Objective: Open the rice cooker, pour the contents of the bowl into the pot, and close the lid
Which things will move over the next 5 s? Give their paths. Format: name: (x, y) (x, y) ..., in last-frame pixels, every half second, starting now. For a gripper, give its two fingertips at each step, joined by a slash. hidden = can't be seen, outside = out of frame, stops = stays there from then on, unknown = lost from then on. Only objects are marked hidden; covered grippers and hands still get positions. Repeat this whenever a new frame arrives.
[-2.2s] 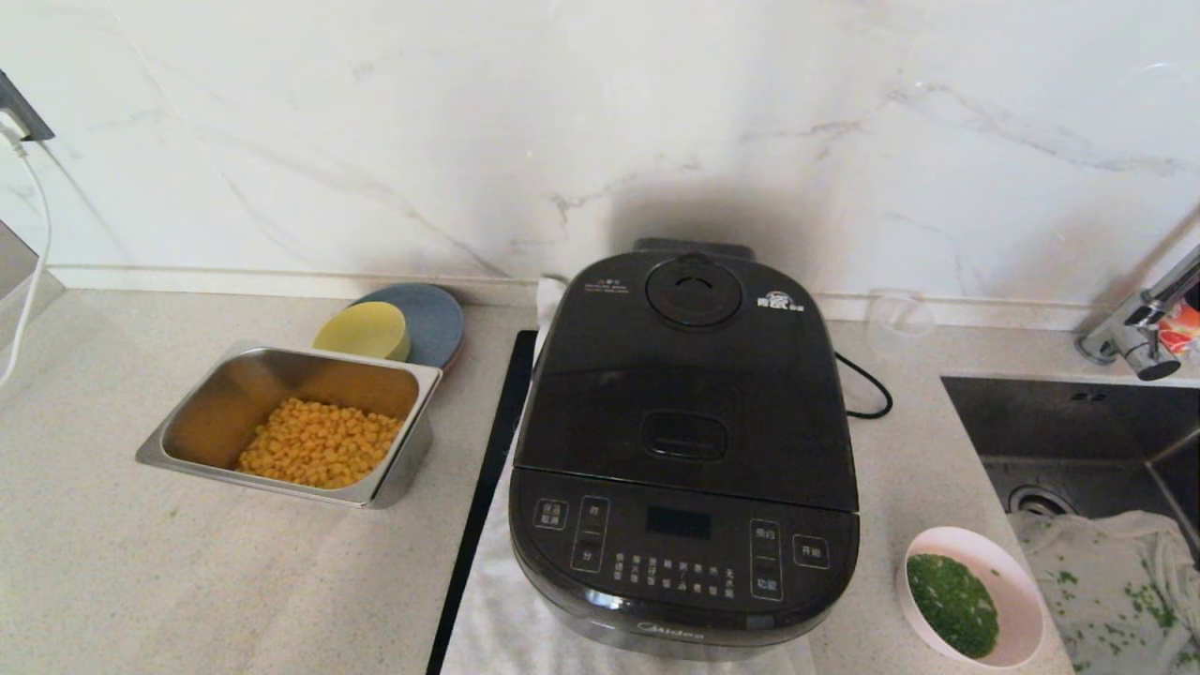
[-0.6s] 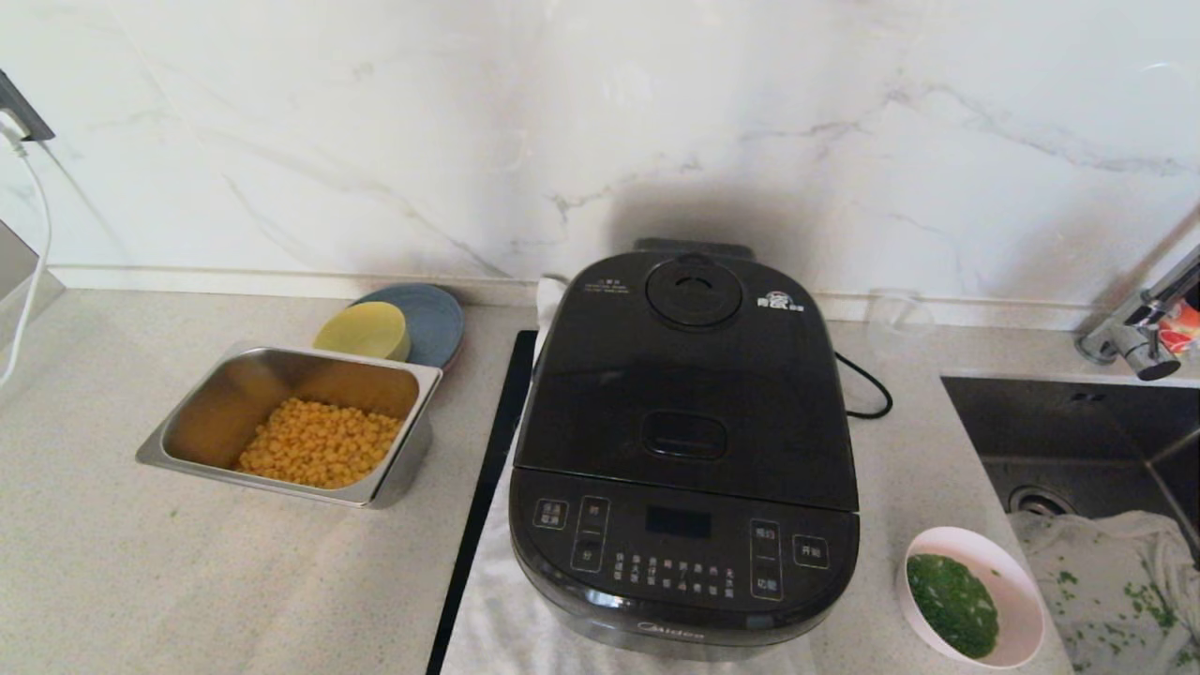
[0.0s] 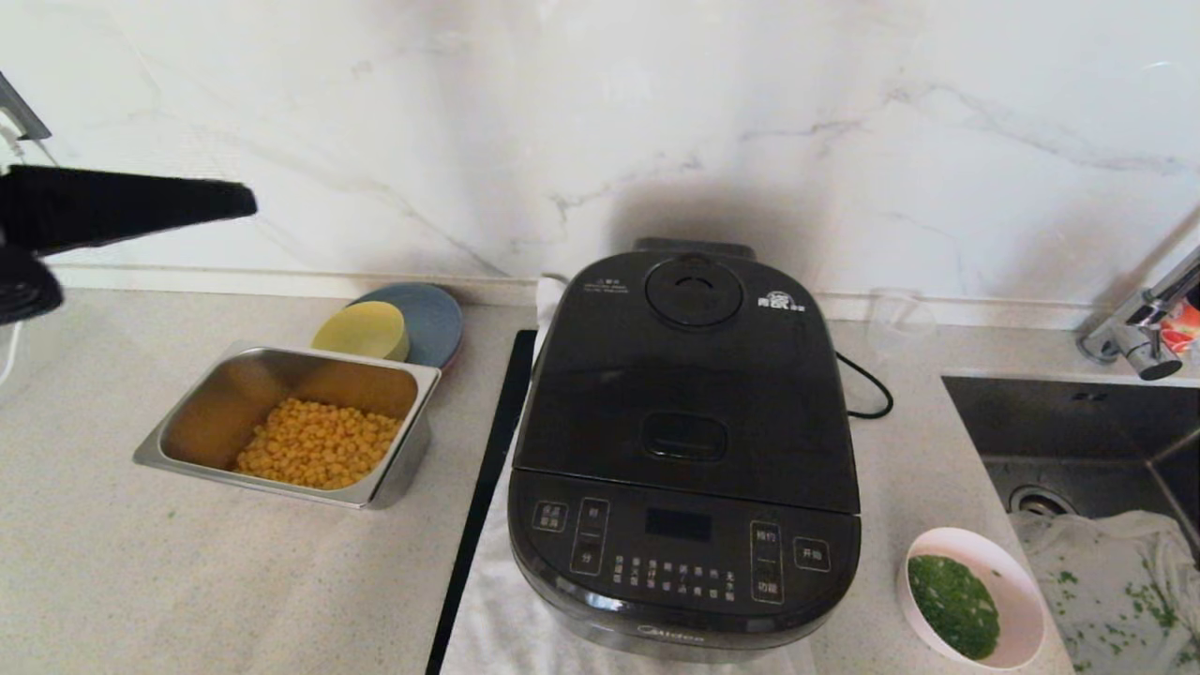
robot's left gripper: (263, 203)/(263, 203) (548, 279)/(549, 279) (649, 400)/(651, 400) (652, 467)/(654, 467) (652, 485)/(653, 485) (653, 461)/(655, 461) (683, 440)/(684, 440) (664, 403)/(665, 403) (656, 416)/(658, 416) (645, 443)/(646, 443) (642, 415)/(643, 415)

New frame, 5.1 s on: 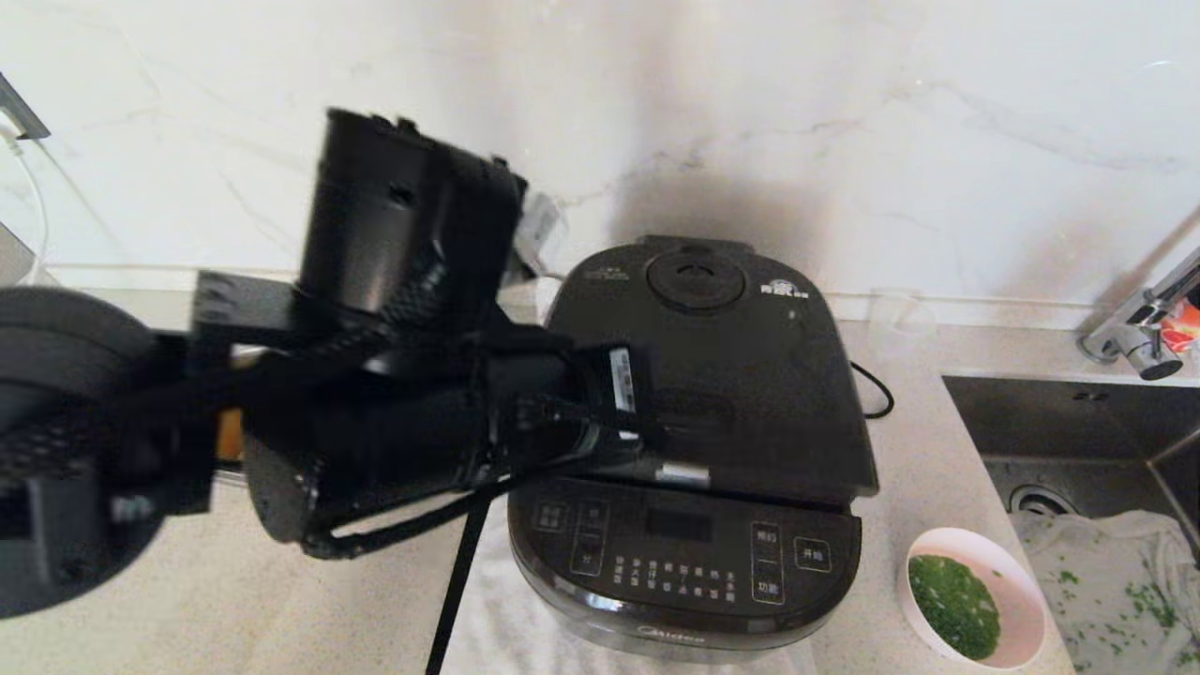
rice cooker lid: (699, 364) (733, 232) (735, 139) (735, 141) (735, 141) (735, 141) (735, 141) (735, 134) (735, 125) (734, 118) (733, 113)
robot's left gripper: (641, 393)/(642, 393) (569, 182)/(571, 181) (332, 125)/(333, 123) (431, 558)/(431, 559) (597, 363)/(599, 363) (685, 240)/(687, 240) (709, 173)/(711, 172) (720, 137)/(722, 136) (732, 117)/(734, 117) (731, 142)/(732, 142) (716, 158)/(717, 158)

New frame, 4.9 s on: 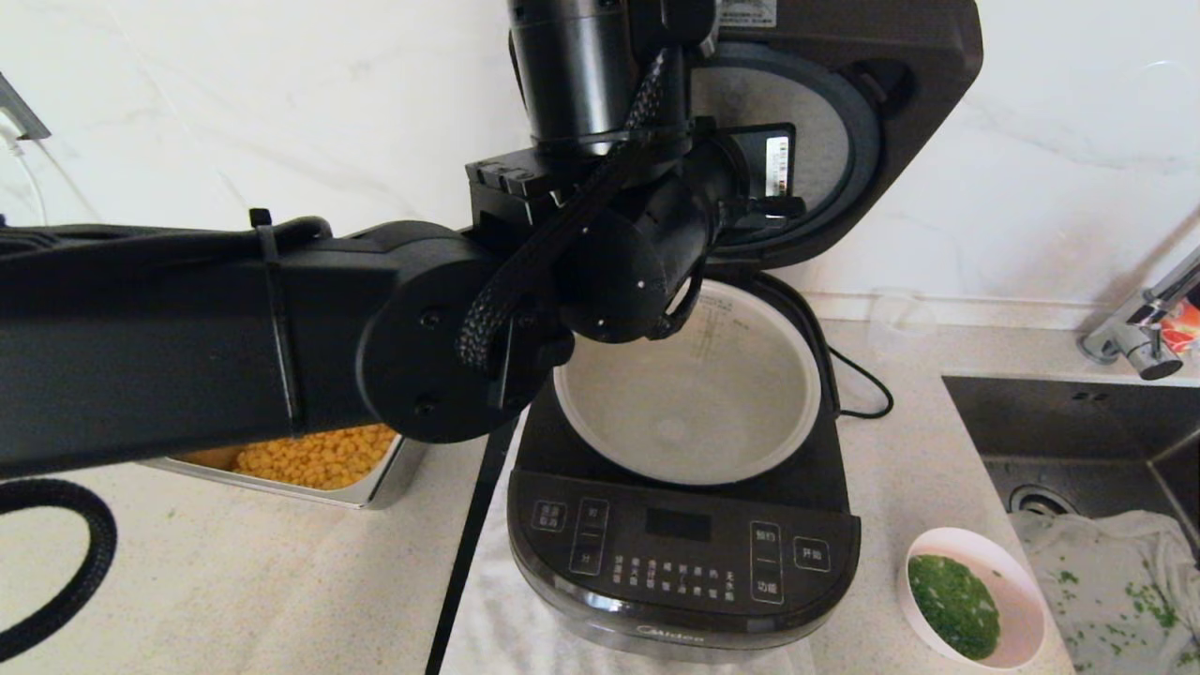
robot's left gripper: (719, 156)/(721, 156) (704, 138)/(706, 138) (599, 253)/(600, 253) (170, 335)/(172, 335) outside outside outside stops

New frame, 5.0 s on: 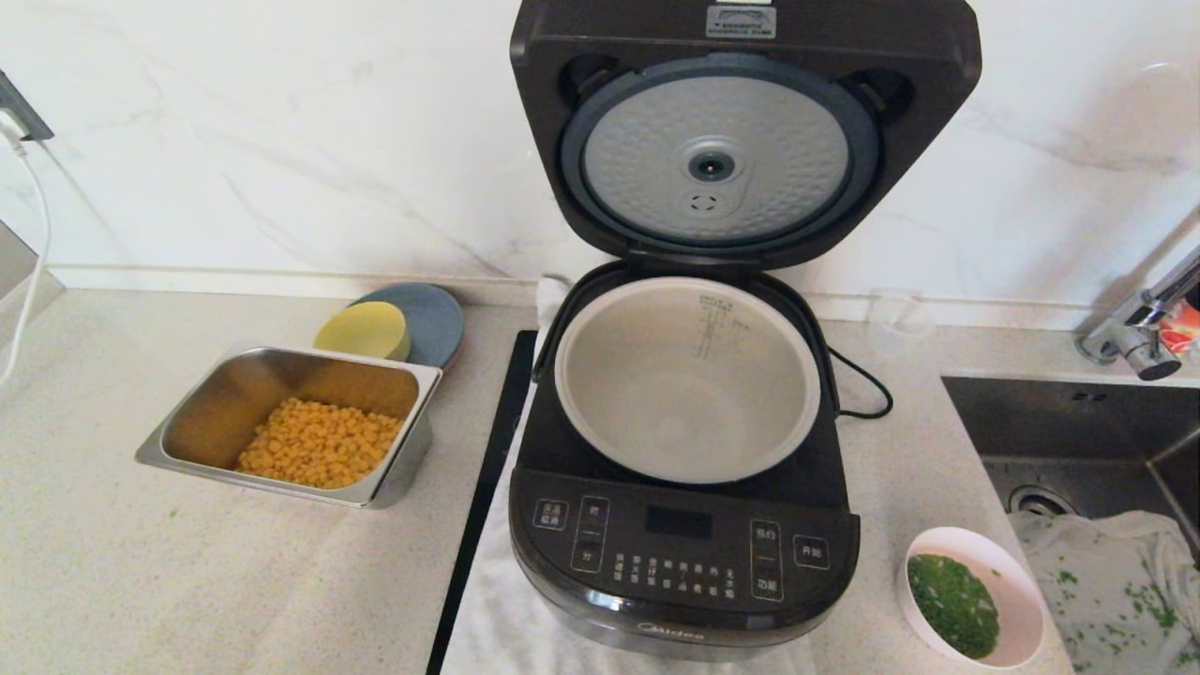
robot's right gripper: outside outside outside outside (1179, 274)/(1181, 274) (1169, 275)/(1171, 275) (1163, 290)/(1165, 290) (1176, 308)/(1178, 308) (1189, 326)/(1191, 327) (1145, 324)/(1147, 324) (1095, 404)/(1097, 405)

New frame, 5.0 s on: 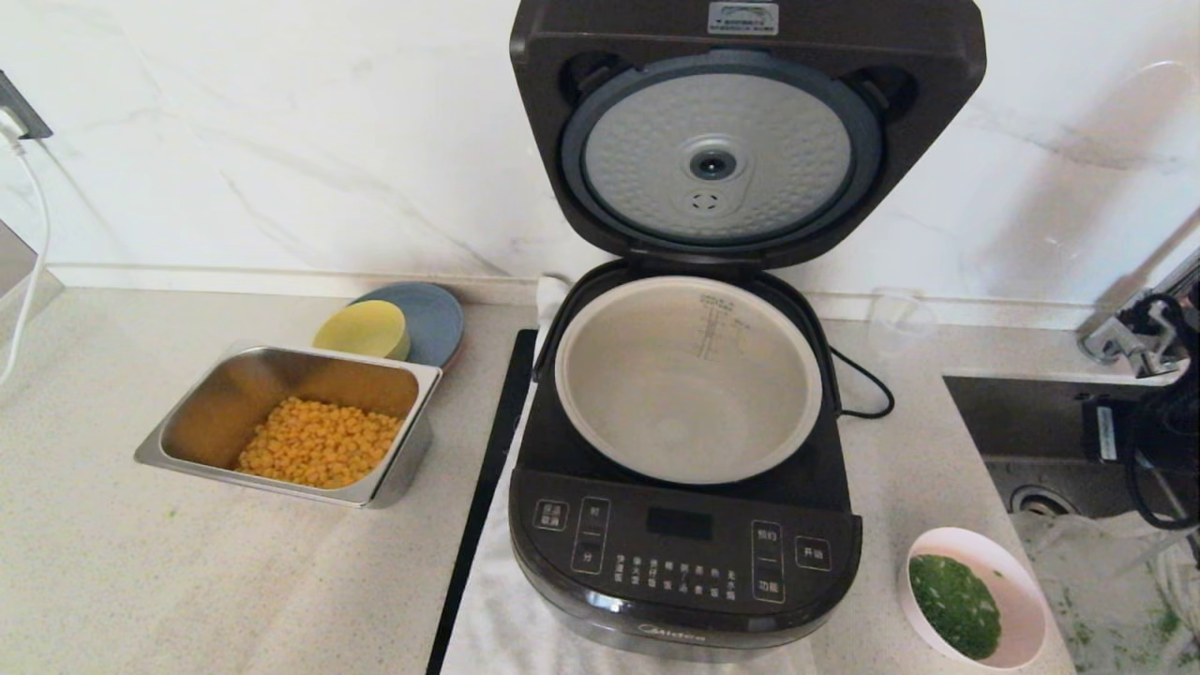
robot's right gripper: (1095, 404)/(1097, 405) (1120, 582)/(1122, 582) (1099, 637)/(1166, 643) (1047, 652)/(1146, 662) (1014, 651)/(1122, 663) (992, 632)/(1102, 647) (984, 582)/(1095, 601) (976, 551)/(1084, 583) (983, 553)/(1091, 588) (989, 558)/(1078, 586) (1031, 574)/(1033, 575)

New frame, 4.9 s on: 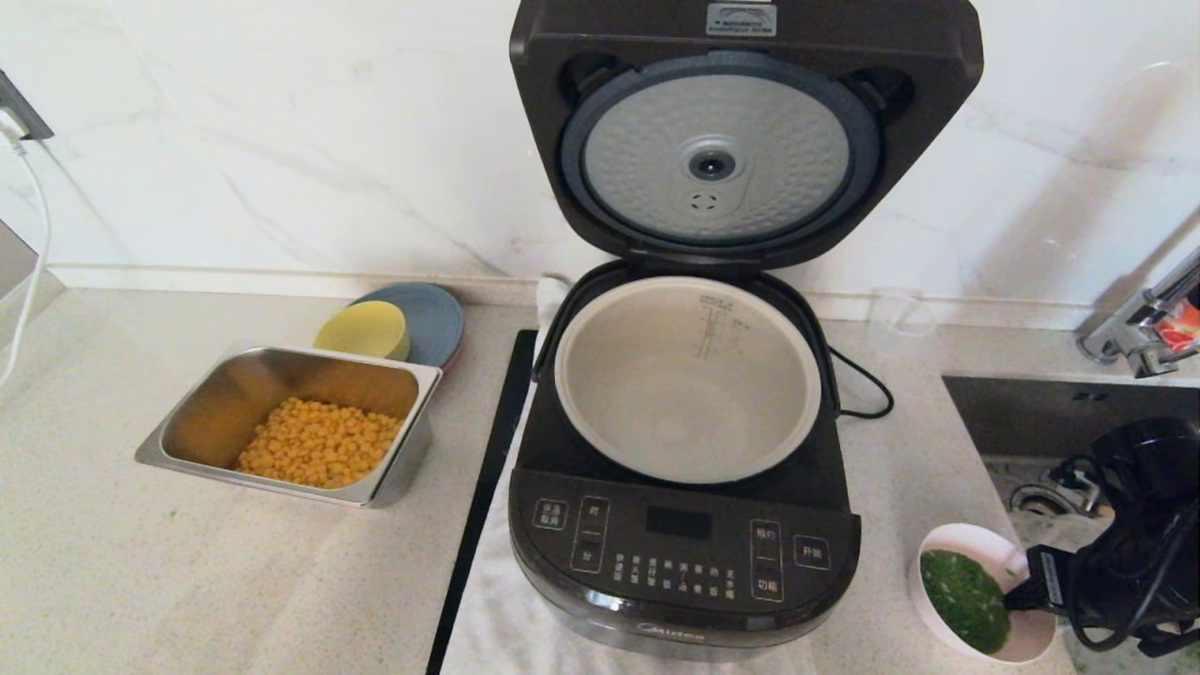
pink bowl of chopped greens: (982, 594) (1000, 595) (1035, 574) (1130, 552) (1198, 540) hidden hidden hidden hidden (1198, 510) (1184, 499)
robot's right gripper: (1012, 568)/(1053, 581) (1038, 576)/(1041, 578) (1076, 563)/(1079, 564) (1178, 566)/(1181, 568) outside outside outside outside outside outside outside

